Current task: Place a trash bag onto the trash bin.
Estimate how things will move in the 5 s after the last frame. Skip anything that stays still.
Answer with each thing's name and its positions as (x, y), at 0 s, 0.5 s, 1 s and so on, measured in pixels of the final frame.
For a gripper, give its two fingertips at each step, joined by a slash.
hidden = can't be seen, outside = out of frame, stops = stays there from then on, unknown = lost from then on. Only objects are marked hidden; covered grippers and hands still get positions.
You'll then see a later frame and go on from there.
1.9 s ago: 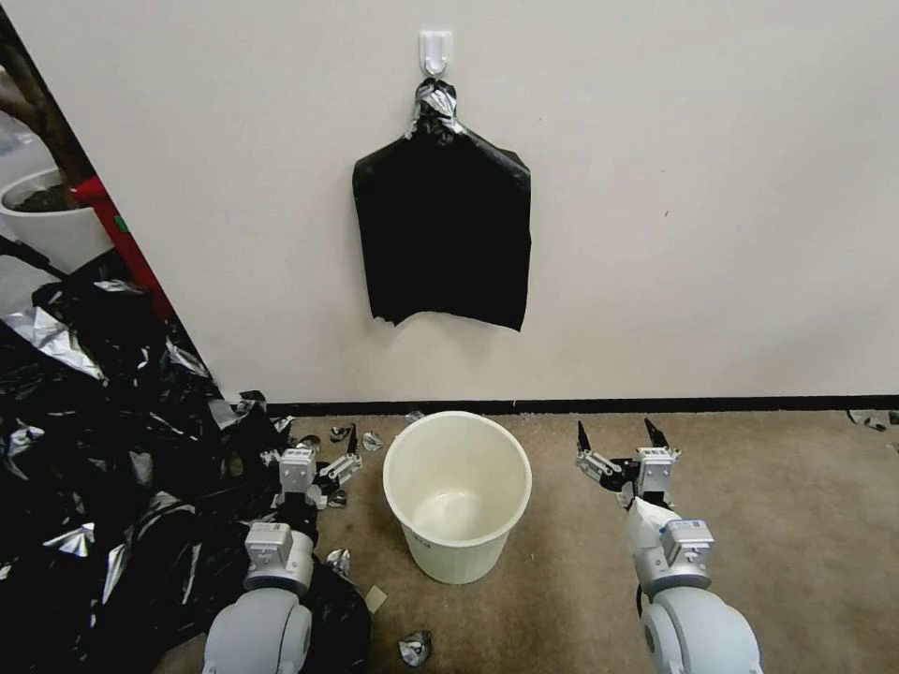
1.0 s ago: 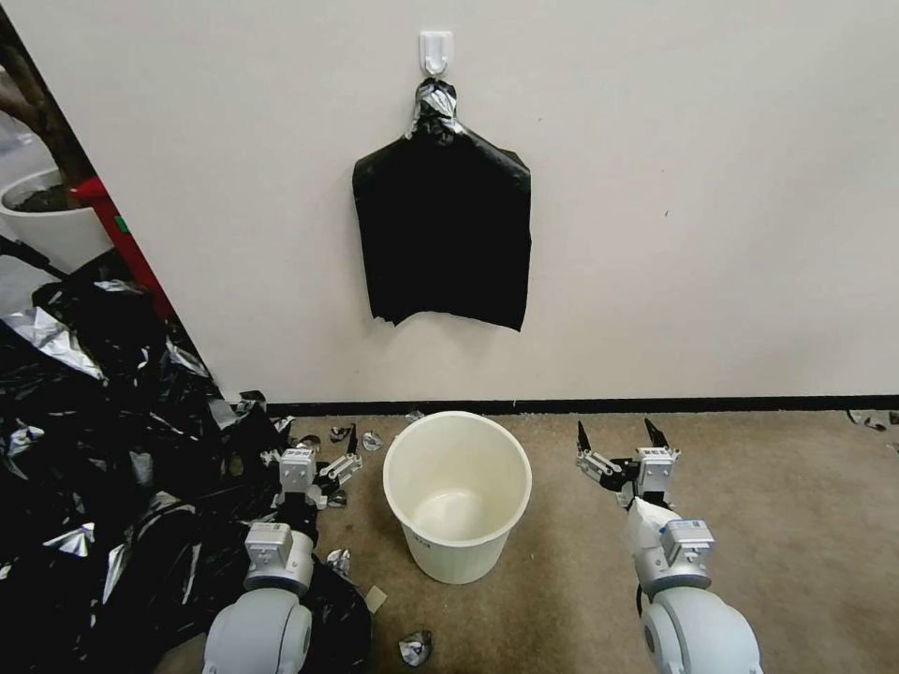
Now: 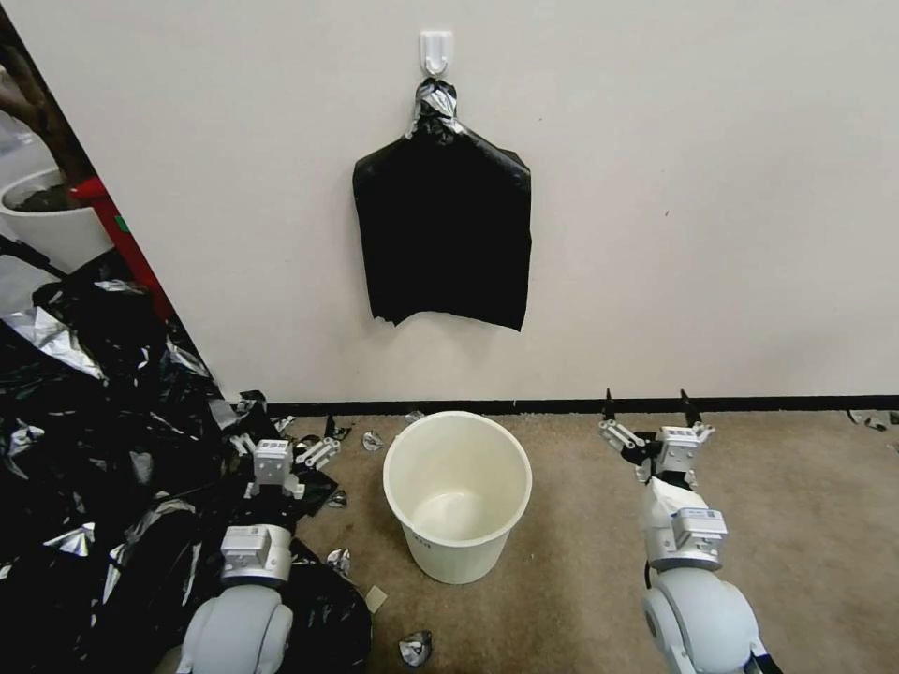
robot's left gripper: (265, 408)/(333, 411) (258, 428)/(324, 423) (252, 420)/(320, 418) (241, 422)/(311, 420) (237, 424)/(307, 422) stops
robot's right gripper: (683, 394)/(610, 392) (624, 362)/(558, 366) (496, 261)/(449, 254) (452, 152)/(408, 133) (438, 143)/(392, 127) (453, 151)/(408, 126) (437, 124)/(394, 98) (436, 129)/(397, 105) (436, 130)/(399, 104) (433, 119)/(411, 103) (431, 103)/(430, 103)

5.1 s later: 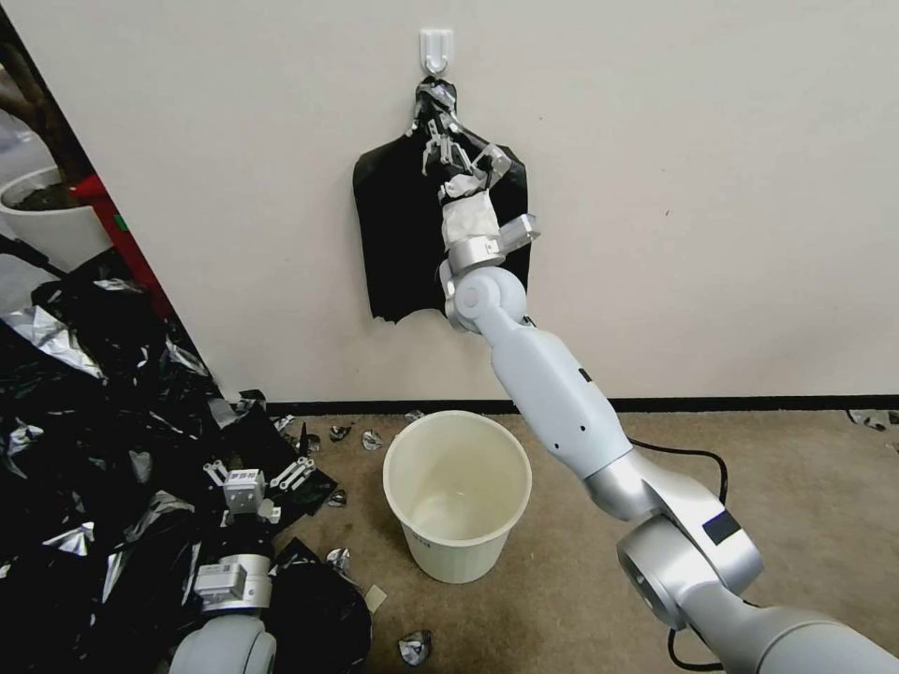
robot's left gripper: (236, 429)/(305, 427) (233, 431)/(302, 428) (224, 433)/(293, 429) (225, 419)/(293, 415) (246, 283)/(314, 294) (324, 163)/(382, 215) (366, 176)/(404, 227) (378, 184)/(400, 213) (390, 197)/(390, 197) (404, 210)/(404, 210) (413, 211)/(414, 211)
robot's right gripper: (429, 101)/(429, 101) (410, 130)/(410, 130) (400, 203)/(400, 203) (401, 290)/(400, 290) (402, 254)/(402, 254) (391, 247)/(391, 247) (387, 243)/(387, 243) (388, 246)/(388, 247) (443, 250)/(438, 252) (532, 178)/(488, 195) (482, 162)/(425, 219)

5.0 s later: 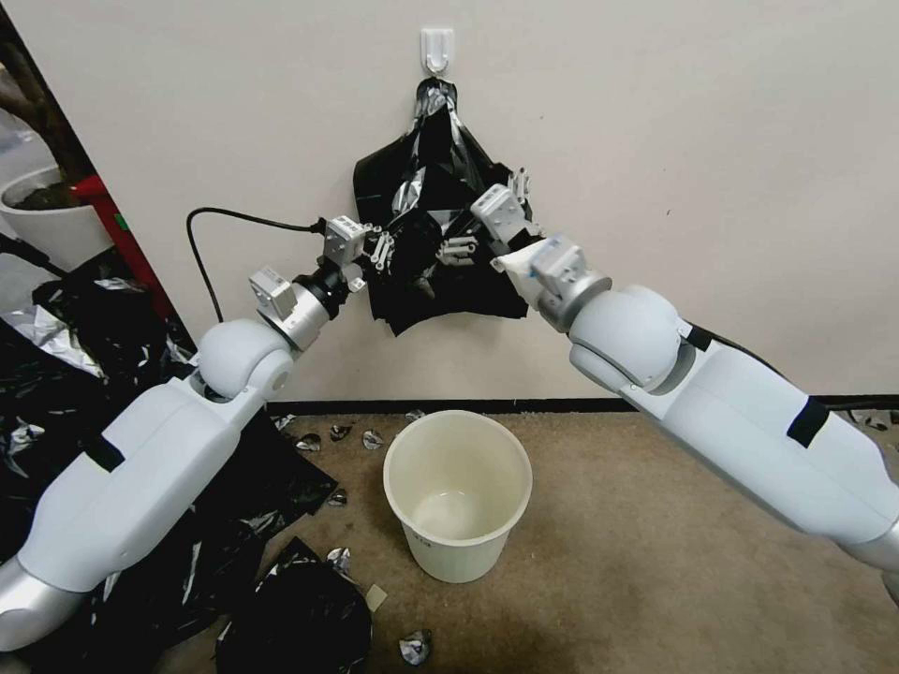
black trash bag: (444, 233) (445, 233) (445, 233) (444, 233) (441, 234) (433, 239) (423, 259) (405, 340) (407, 348) (414, 329) (416, 314)
robot's left gripper: (413, 211)/(414, 211) (413, 208)/(413, 209) (409, 204)/(410, 204) (411, 203)/(411, 203) (402, 195)/(402, 195) (369, 211)/(369, 212) (343, 256)/(343, 256) (366, 273)/(366, 273) (382, 276)/(382, 276) (380, 250)/(380, 250) (371, 248)/(372, 248)
robot's right gripper: (482, 162)/(425, 219) (462, 178)/(422, 242) (459, 213)/(444, 246) (473, 227)/(461, 255) (473, 234)/(473, 234) (476, 228)/(475, 228) (510, 262)/(510, 262) (520, 316)/(519, 316) (518, 407)/(485, 395) (470, 440)/(430, 411) (456, 415)/(421, 387)

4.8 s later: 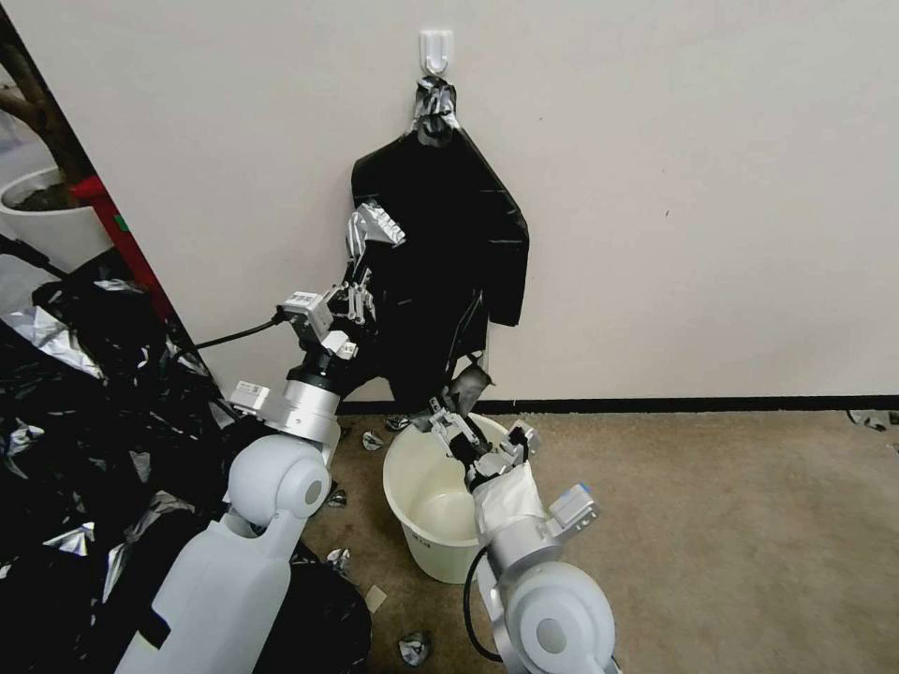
black trash bag: (417, 316) (414, 310) (412, 313) (435, 326) (455, 322) (437, 358) (448, 411) (463, 453) (464, 474) (459, 496) (458, 509)
robot's left gripper: (373, 250)/(373, 250) (371, 243)/(372, 243) (375, 248)/(375, 248) (381, 263)/(382, 263) (397, 255)/(398, 255) (398, 284)/(398, 284) (410, 368)/(410, 368) (430, 444)/(431, 444) (396, 470)/(396, 470) (378, 500)/(379, 500) (386, 519)/(386, 520)
robot's right gripper: (464, 418)/(429, 388) (452, 414)/(423, 396) (429, 397)/(422, 393) (487, 324)/(486, 324) (518, 270)/(518, 270) (505, 313)/(505, 313) (498, 348)/(498, 348) (507, 421)/(507, 421) (537, 499)/(537, 499) (528, 520)/(527, 520) (534, 525)/(533, 525)

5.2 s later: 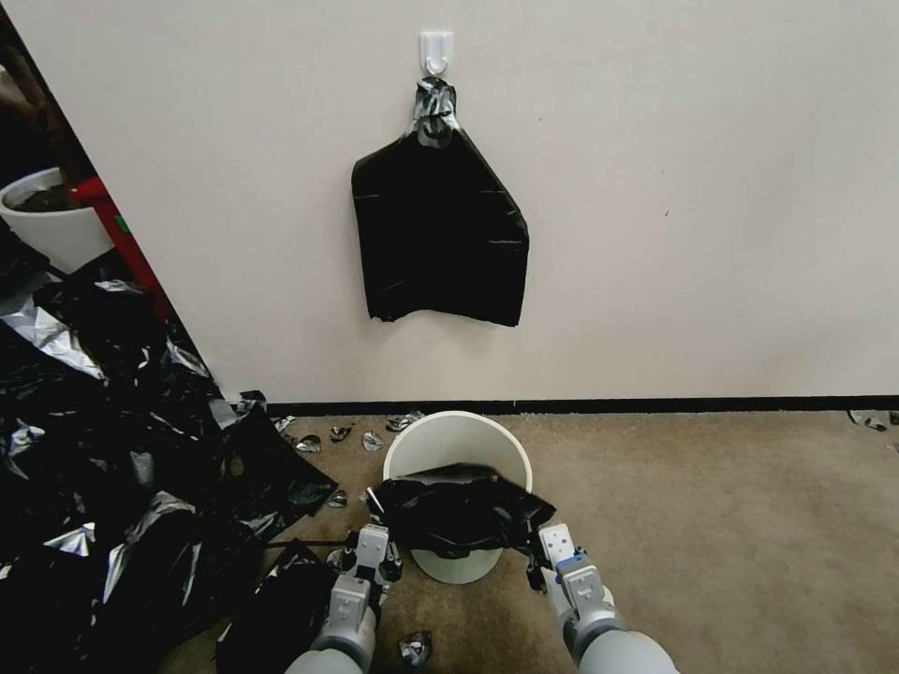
black trash bag: (459, 511) (462, 518) (455, 515) (450, 512) (453, 514) (455, 515) (467, 497) (478, 478) (487, 463) stops
white trash bin: (457, 494) (457, 494) (457, 494) (457, 494) (457, 494) (457, 494) (479, 486) (502, 477) (519, 470) stops
robot's left gripper: (390, 519)/(390, 519) (393, 526)/(393, 526) (346, 516)/(377, 523) (360, 506)/(410, 539) (356, 472)/(384, 523) (295, 386)/(340, 416) (260, 343)/(317, 355) (265, 352)/(324, 357) (286, 358)/(345, 363) (270, 370)/(328, 368) (259, 371)/(319, 368)
robot's right gripper: (536, 531)/(535, 531) (544, 534)/(536, 536) (578, 544)/(535, 556) (561, 437)/(502, 447) (532, 428)/(482, 442) (523, 410)/(483, 429) (509, 426)/(493, 434) (553, 467)/(547, 465) (581, 491)/(575, 485) (559, 410)/(520, 409) (526, 445)/(493, 448)

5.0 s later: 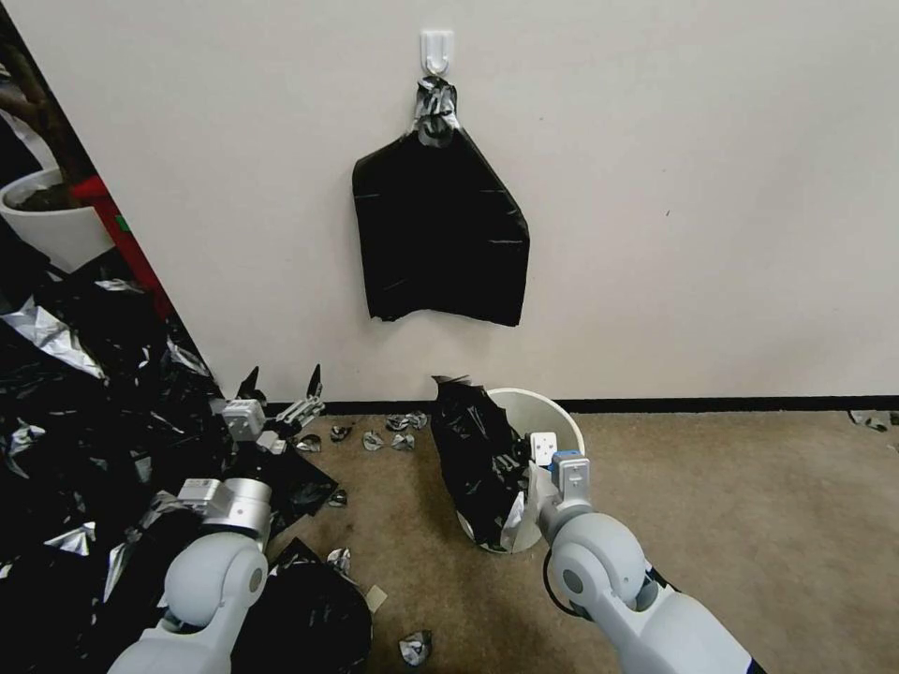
black trash bag: (480, 461) (486, 460) (490, 458) (491, 458) (491, 456) (494, 435) (476, 423) (464, 414) (447, 400) (449, 392) (445, 385)
white trash bin: (514, 468) (514, 468) (514, 468) (514, 468) (512, 473) (491, 475) (471, 438) (461, 416) (444, 401) (445, 392) (443, 386)
robot's left gripper: (259, 371)/(319, 368) (298, 366)/(354, 366) (408, 418)/(458, 417) (434, 454)/(480, 448) (447, 470)/(466, 468) (432, 453)/(434, 453) (408, 392)/(409, 392) (406, 380)/(408, 380) (385, 378)/(386, 378) stops
robot's right gripper: (526, 445)/(493, 448) (530, 443)/(525, 444) (533, 431)/(533, 431) (540, 431)/(539, 431) (541, 422)/(541, 422) (564, 402)/(563, 402) (545, 485)/(544, 485) (493, 510)/(485, 510) (511, 506)/(469, 516) (504, 450)/(453, 481) (487, 449)/(466, 461)

